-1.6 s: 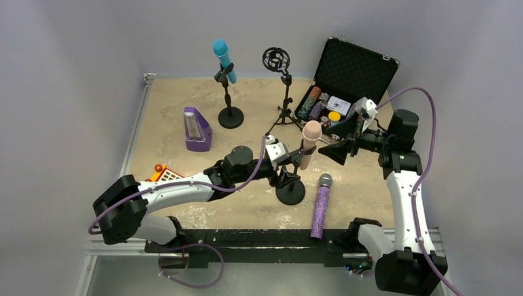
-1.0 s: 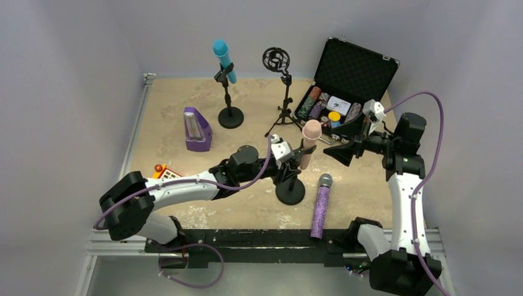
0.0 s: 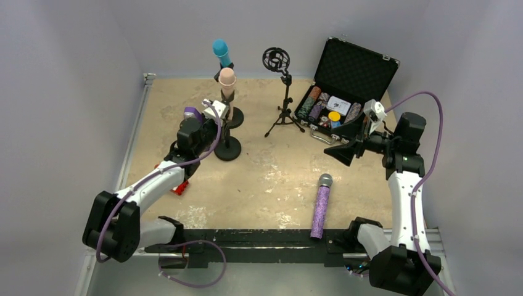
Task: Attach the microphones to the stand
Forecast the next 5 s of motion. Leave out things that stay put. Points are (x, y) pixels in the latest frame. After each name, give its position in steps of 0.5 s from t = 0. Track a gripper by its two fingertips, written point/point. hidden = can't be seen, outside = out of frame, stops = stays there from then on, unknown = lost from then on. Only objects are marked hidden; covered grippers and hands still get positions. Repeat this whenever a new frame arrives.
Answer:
black tripod stand with shock mount: (283, 90) (283, 90) (283, 90) (283, 90) (283, 90) (283, 90) (280, 91) (276, 98) (270, 137) (266, 155) (265, 156)
robot's left gripper: (229, 119)/(230, 120) (223, 112)/(229, 115) (203, 118)/(225, 125) (209, 139)/(229, 142) (257, 114)/(278, 121) (279, 85)/(298, 91) (286, 85)/(294, 87) (280, 90)/(282, 90) (280, 138)/(280, 139) (272, 163)/(272, 165) (253, 144)/(262, 167)

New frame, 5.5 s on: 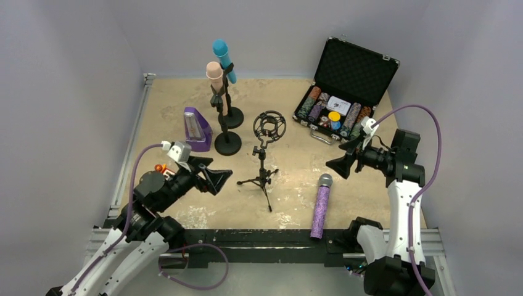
purple glitter microphone: (321, 205) (321, 205) (321, 205) (321, 205) (321, 205) (321, 206) (315, 194) (306, 175) (311, 156) (325, 149) (329, 156)
robot's left gripper: (213, 159)/(231, 170) (255, 196)/(265, 216) (294, 187)/(310, 205) (308, 196)/(326, 210) (308, 205)/(325, 217) (313, 209)/(324, 218) (295, 203)/(303, 210) (296, 174)/(305, 180) (302, 155)/(312, 160) (316, 152)/(326, 157) (319, 162)/(328, 168)
robot's right gripper: (327, 163)/(339, 146) (328, 162)/(341, 146) (337, 148)/(356, 143) (344, 142)/(364, 143) (345, 141)/(365, 143) (345, 141)/(365, 143) (342, 142)/(361, 143) (328, 152)/(338, 147) (327, 148)/(331, 155) (327, 142)/(329, 155) (327, 147)/(328, 153)

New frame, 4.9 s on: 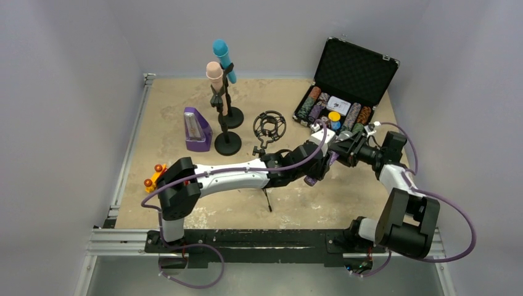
purple glitter microphone: (328, 157) (336, 151) (338, 142) (326, 123) (317, 110) (284, 87) (268, 85) (271, 87) (275, 92) (278, 95) (278, 99)
robot's left gripper: (319, 162)/(328, 167) (305, 166)/(319, 183) (257, 177)/(268, 199) (231, 172)/(249, 191) (226, 175)/(244, 193) (242, 171)/(259, 190) (246, 163)/(264, 181) (246, 160)/(264, 177) (250, 154)/(267, 169) (256, 152)/(272, 166) (254, 154)/(270, 170)
robot's right gripper: (327, 147)/(328, 152) (330, 142)/(333, 143) (329, 142)/(332, 134) (315, 127)/(318, 117) (306, 115)/(308, 102) (273, 92)/(273, 79) (256, 88)/(257, 78) (261, 90)/(263, 80) (266, 96)/(268, 84) (267, 101)/(268, 88) (268, 106)/(268, 94)

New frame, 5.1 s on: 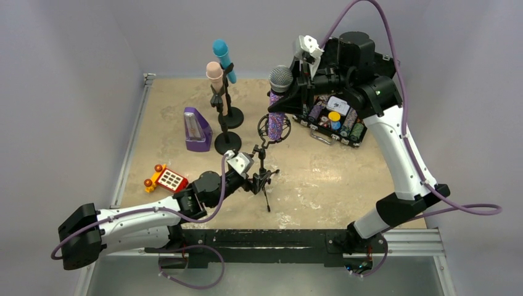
purple glitter microphone: (278, 101) (278, 101) (278, 101) (278, 102) (278, 102) (277, 103) (276, 104) (280, 100) (281, 96) (274, 88) (274, 93)
robot's right gripper: (268, 107)/(268, 94) (268, 107)/(267, 95) (268, 108)/(267, 95) (268, 109)/(267, 96) (268, 109)/(267, 96) (268, 110)/(267, 97) (266, 111)/(265, 98) (269, 108)/(268, 94) (271, 103)/(270, 89) (263, 95)/(262, 82) (263, 100)/(264, 88)

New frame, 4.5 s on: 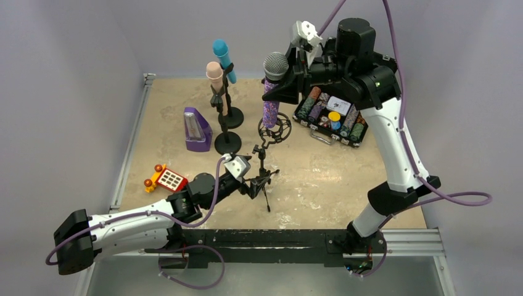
purple glitter microphone: (273, 87) (274, 94) (277, 93) (280, 92) (283, 95) (284, 102) (282, 119) (282, 128) stops
robot's left gripper: (252, 157)/(269, 176) (251, 156)/(268, 174) (252, 154)/(269, 171) (253, 152)/(269, 168) (252, 150)/(268, 165) (254, 148)/(268, 160) (262, 152)/(263, 153) (260, 152)/(261, 153) (260, 153)/(262, 154) (251, 150)/(263, 161) (238, 153)/(255, 168)
robot's right gripper: (262, 95)/(262, 82) (264, 100)/(264, 88) (268, 97)/(270, 85) (269, 94)/(271, 82) (274, 97)/(277, 85) (273, 102)/(276, 91) (272, 126)/(274, 116) (271, 140)/(271, 121) (279, 134)/(278, 106) (302, 142)/(303, 112) (311, 152)/(316, 128)

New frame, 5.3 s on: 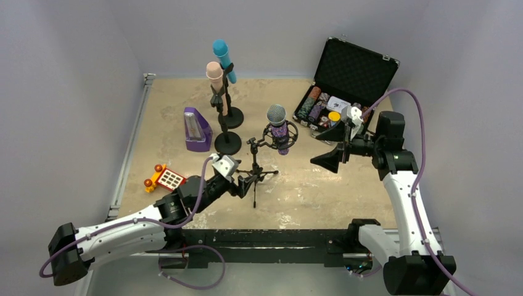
black tripod stand with shock mount: (263, 155) (264, 155) (257, 159) (231, 165) (194, 151) (166, 109) (154, 86) (159, 94) (164, 103) stops
purple glitter microphone: (279, 128) (281, 129) (275, 132) (247, 137) (210, 118) (179, 62) (158, 37) (159, 51) (166, 65) (166, 69) (165, 70)
robot's left gripper: (241, 161)/(256, 175) (250, 153)/(262, 163) (258, 154)/(260, 155) (227, 162)/(228, 163) (188, 146)/(190, 147) (150, 100)/(153, 101) (144, 71)/(146, 71) (152, 87)/(153, 87) (160, 101)/(162, 101) (159, 102)/(165, 102) (147, 100)/(166, 100)

